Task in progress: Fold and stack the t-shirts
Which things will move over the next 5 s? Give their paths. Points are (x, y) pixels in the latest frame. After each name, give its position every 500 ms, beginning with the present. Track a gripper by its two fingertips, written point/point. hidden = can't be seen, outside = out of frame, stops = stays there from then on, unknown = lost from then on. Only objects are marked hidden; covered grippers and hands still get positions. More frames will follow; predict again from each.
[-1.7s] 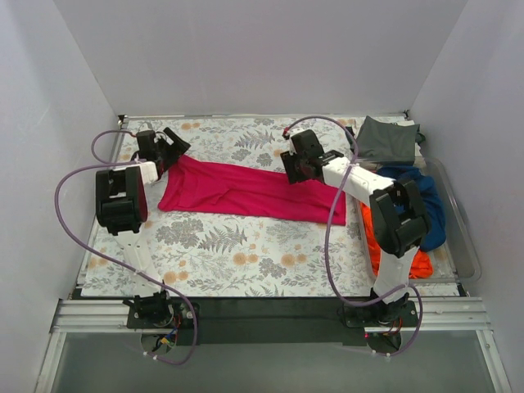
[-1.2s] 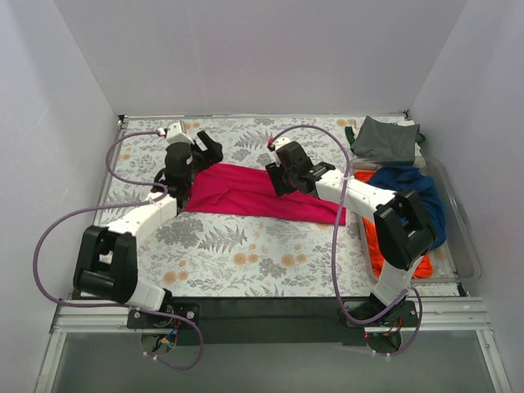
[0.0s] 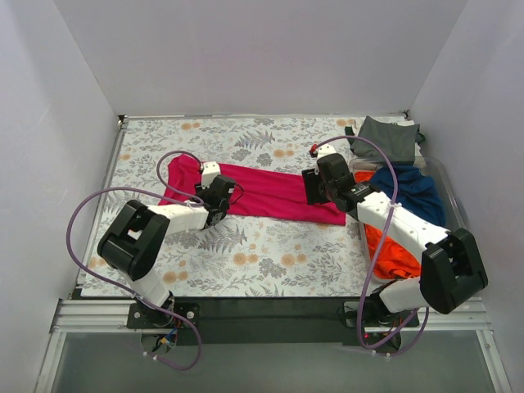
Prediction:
robot's left gripper: (206, 202)/(218, 199) (208, 201)/(217, 200) (212, 200)/(215, 199) (220, 198)/(223, 198) (221, 202)/(224, 201) (208, 204)/(236, 201) (189, 198)/(216, 187) (195, 181)/(219, 170) (206, 160)/(229, 150) (211, 152)/(234, 144) (220, 150)/(245, 143)
robot's right gripper: (308, 194)/(323, 190) (308, 196)/(323, 192) (308, 195)/(324, 191) (307, 196)/(323, 192) (306, 199)/(322, 195) (307, 199)/(323, 195) (311, 204)/(326, 201) (307, 207)/(321, 204) (283, 227)/(295, 222) (283, 237)/(299, 231) (293, 225)/(309, 219)

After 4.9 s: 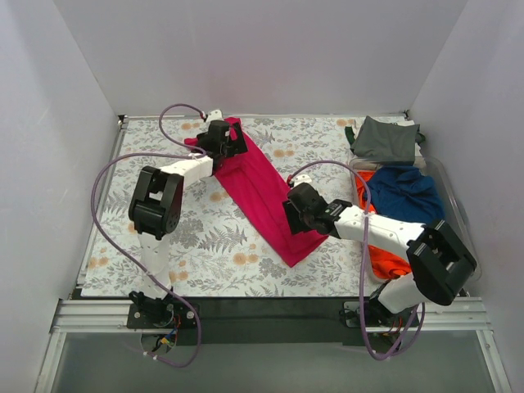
robot's left gripper: (217, 152)/(242, 144) (226, 166)/(251, 159) (232, 159)/(256, 154) (247, 159)/(272, 159) (250, 164)/(274, 165) (233, 183)/(261, 181) (221, 229)/(248, 225) (220, 262)/(244, 258) (229, 271)/(246, 268) (232, 271)/(242, 270) (241, 272)/(244, 271)
robot's right gripper: (293, 225)/(309, 219) (294, 231)/(309, 226) (278, 242)/(292, 236) (258, 256)/(271, 249) (265, 261)/(279, 253) (281, 265)/(297, 257) (281, 265)/(297, 258) (276, 266)/(293, 260) (275, 266)/(290, 261) (277, 266)/(286, 263) (281, 269)/(283, 268)

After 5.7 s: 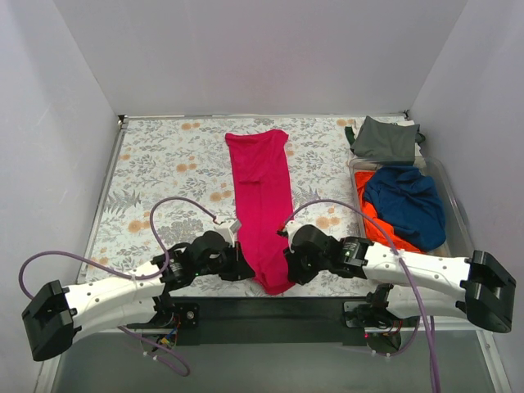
magenta t-shirt: (263, 209) (262, 194) (261, 184) stops
robot's left gripper: (253, 273)/(256, 273) (253, 235)/(256, 234) (244, 195)/(247, 194) (243, 187)/(246, 187) (231, 183)/(243, 180) (248, 190)/(263, 187) (260, 212)/(274, 210) (260, 213)/(273, 211) (257, 216)/(270, 214) (258, 216)/(271, 215) (249, 205)/(267, 204)
robot's right gripper: (288, 278)/(289, 277) (285, 231)/(287, 230) (282, 194)/(283, 194) (278, 183)/(280, 182) (283, 181)/(293, 177) (279, 175)/(292, 170) (268, 181)/(279, 175) (266, 186)/(270, 183) (259, 172)/(261, 171) (261, 175)/(268, 170) (283, 196)/(297, 189)

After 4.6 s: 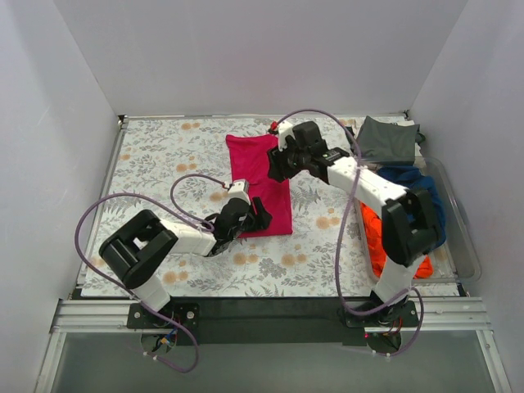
magenta t-shirt: (260, 184) (260, 184) (260, 184) (260, 184) (260, 184) (267, 192) (273, 204) (278, 220) (280, 228) stops
robot's left gripper: (257, 217)/(271, 216) (242, 205)/(261, 203) (227, 229)/(248, 225) (227, 233)/(246, 228) (234, 234)/(247, 231) (241, 235)/(244, 234) (246, 255)/(249, 254) (252, 274)/(254, 274) (257, 265)/(259, 266) (260, 274)/(261, 275) (263, 245)/(265, 246)
robot's right gripper: (268, 175)/(277, 168) (288, 211)/(302, 204) (285, 222)/(299, 217) (279, 226)/(294, 221) (277, 230)/(291, 225) (284, 232)/(286, 231) (293, 254)/(295, 254) (300, 281)/(302, 280) (298, 265)/(300, 264) (301, 278)/(302, 276) (297, 247)/(299, 245)

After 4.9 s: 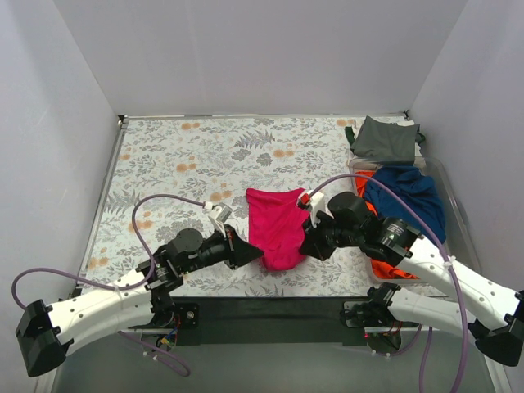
magenta t-shirt: (279, 227) (279, 224) (280, 221) (280, 219) (281, 215) (280, 210) (280, 210) (280, 210) (278, 210) (276, 211) (273, 211)
robot's left gripper: (262, 250)/(264, 252) (265, 229)/(267, 230) (256, 209)/(258, 209) (255, 198)/(258, 199) (256, 193)/(259, 193) (229, 167)/(253, 163) (232, 187)/(254, 183) (241, 209)/(262, 204) (245, 211)/(263, 207) (248, 213)/(261, 210) (254, 213)/(264, 211)
robot's right gripper: (298, 251)/(299, 249) (301, 227)/(303, 226) (302, 207)/(304, 206) (301, 197)/(302, 196) (302, 193)/(303, 192) (297, 172)/(317, 165) (304, 195)/(327, 189) (299, 206)/(320, 204) (295, 209)/(315, 210) (285, 211)/(304, 210) (269, 214)/(283, 212)

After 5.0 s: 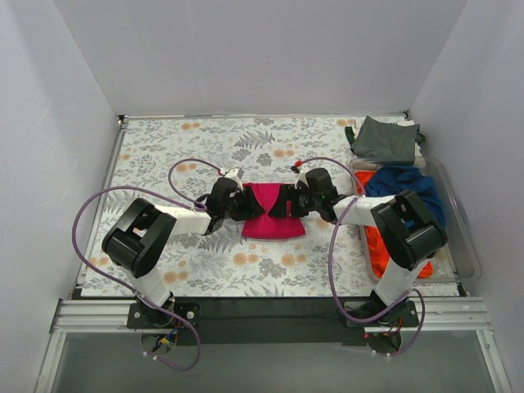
magenta t-shirt: (273, 211) (294, 186) (314, 161) (334, 136) (356, 135) (374, 127) (386, 119) (395, 114) (394, 122) (396, 126) (406, 135)
robot's left gripper: (254, 213)/(264, 211) (251, 212)/(266, 210) (236, 192)/(256, 190) (224, 206)/(245, 203) (224, 209)/(246, 206) (225, 213)/(246, 209) (224, 216)/(245, 212) (224, 218)/(245, 214) stops
robot's right gripper: (269, 214)/(283, 212) (275, 213)/(277, 213) (293, 157)/(295, 157) (334, 132)/(337, 132) (362, 131)/(365, 131) (379, 124)/(382, 123) (384, 125)/(387, 124) (392, 116)/(395, 116) (387, 125)/(390, 124) (389, 128)/(392, 127) (386, 128)/(413, 124)

